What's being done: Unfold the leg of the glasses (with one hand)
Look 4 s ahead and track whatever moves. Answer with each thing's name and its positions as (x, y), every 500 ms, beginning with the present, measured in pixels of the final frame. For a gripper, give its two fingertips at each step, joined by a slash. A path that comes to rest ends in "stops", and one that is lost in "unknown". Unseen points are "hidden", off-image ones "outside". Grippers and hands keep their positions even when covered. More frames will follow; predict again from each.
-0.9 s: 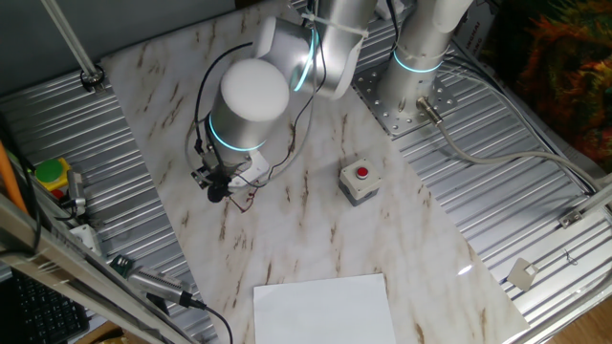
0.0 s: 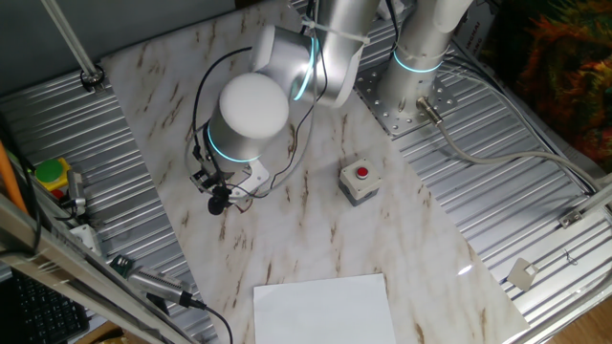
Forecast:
red-framed glasses: (245, 193) (245, 193) (245, 193) (245, 193) (245, 193) (240, 196) (232, 201) stops
gripper: (213, 181)/(212, 182) (212, 182)/(212, 182) (214, 181)/(213, 182) (213, 181)/(213, 182) (212, 181)/(212, 181) (211, 182)/(210, 183) (215, 181)/(205, 188) (219, 178)/(198, 190) (219, 181)/(202, 187)

